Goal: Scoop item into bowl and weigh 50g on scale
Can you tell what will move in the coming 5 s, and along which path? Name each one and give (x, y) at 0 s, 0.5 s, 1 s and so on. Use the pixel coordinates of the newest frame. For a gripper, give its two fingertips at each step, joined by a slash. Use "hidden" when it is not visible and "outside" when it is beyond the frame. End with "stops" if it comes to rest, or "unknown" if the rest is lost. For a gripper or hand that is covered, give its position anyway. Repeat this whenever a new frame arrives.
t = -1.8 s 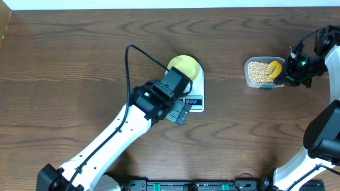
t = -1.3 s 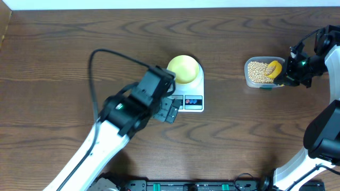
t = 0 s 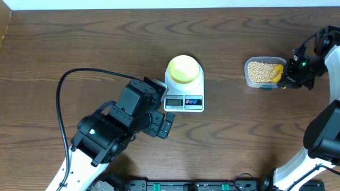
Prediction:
yellow measuring scoop: (277, 74) (273, 74) (271, 75) (270, 74) (269, 74) (269, 73) (272, 72) (265, 67) (238, 62) (211, 59) (191, 63)
robot's right gripper: (279, 84)/(279, 84) (272, 85)/(272, 85) (269, 87)/(269, 87) (264, 89)/(264, 89) (265, 87)/(265, 87) (271, 85)/(271, 85) (276, 85)/(276, 85) (274, 81)/(274, 81) (257, 73)/(257, 73) (219, 76)/(219, 76) (201, 80)/(201, 80)

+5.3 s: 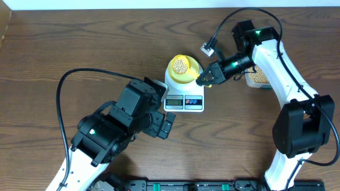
yellow measuring scoop: (184, 67) (189, 65) (187, 67) (188, 67) (188, 66) (189, 66) (187, 67) (187, 68) (186, 68) (185, 53) (246, 36)
robot's right gripper: (198, 81)/(198, 81) (202, 79)/(202, 79) (199, 81)/(199, 81) (201, 80)/(201, 80) (199, 80)/(199, 80) (202, 79)/(202, 79) (200, 81)/(200, 81) (201, 77)/(201, 77) (201, 77)/(201, 77) (201, 66)/(201, 66) (255, 54)/(255, 54)

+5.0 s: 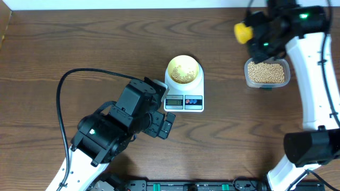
yellow measuring scoop: (246, 36) (276, 43) (292, 51) (285, 62) (282, 65) (278, 69) (275, 72) (272, 73) stops
robot's right gripper: (255, 54)/(255, 54) (289, 53)/(289, 53) (296, 67)/(296, 67) (284, 79)/(284, 79) (285, 85)/(285, 85) (281, 86)/(281, 86) (276, 88)/(276, 88) (269, 89)/(269, 89) (266, 89)/(266, 89) (268, 93)/(268, 93) (260, 92)/(260, 92)

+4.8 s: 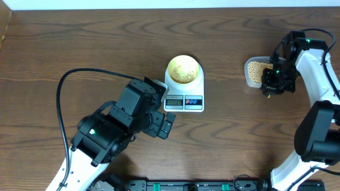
yellow measuring scoop: (271, 75) (268, 75) (266, 75) (264, 75) (266, 75) (268, 74) (268, 69) (267, 64) (259, 56) (233, 43) (209, 41)
robot's right gripper: (264, 93)/(264, 93) (259, 91)/(259, 91) (264, 89)/(264, 89) (258, 89)/(258, 89) (261, 90)/(261, 90) (267, 88)/(267, 88) (269, 85)/(269, 85) (268, 81)/(268, 81) (261, 73)/(261, 73) (236, 64)/(236, 64) (216, 62)/(216, 62)

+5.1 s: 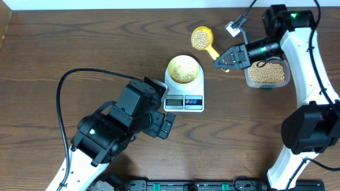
yellow measuring scoop: (205, 41) (189, 56) (189, 57) (190, 59) (190, 62) (190, 64) (188, 66) stops
robot's right gripper: (214, 64)/(214, 64) (203, 74)/(203, 74) (203, 74)/(203, 74) (203, 75)/(203, 75) (203, 77)/(203, 77) (202, 79)/(202, 79) (201, 79)/(201, 79) (203, 79)/(203, 79) (202, 81)/(202, 81) (204, 79)/(204, 79) (201, 80)/(201, 80)

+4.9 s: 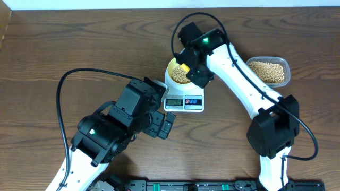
yellow measuring scoop: (187, 68) (184, 68) hidden hidden (267, 72) (269, 75) (273, 74) (270, 74) (264, 74) (264, 73) (268, 72)
robot's right gripper: (202, 79)/(202, 79) (200, 78)/(200, 78) (260, 64)/(260, 64) (273, 75)/(273, 75) (270, 86)/(270, 86) (268, 90)/(268, 90) (272, 89)/(272, 89) (268, 92)/(268, 92) (257, 90)/(257, 90) (259, 87)/(259, 87) (264, 84)/(264, 84)

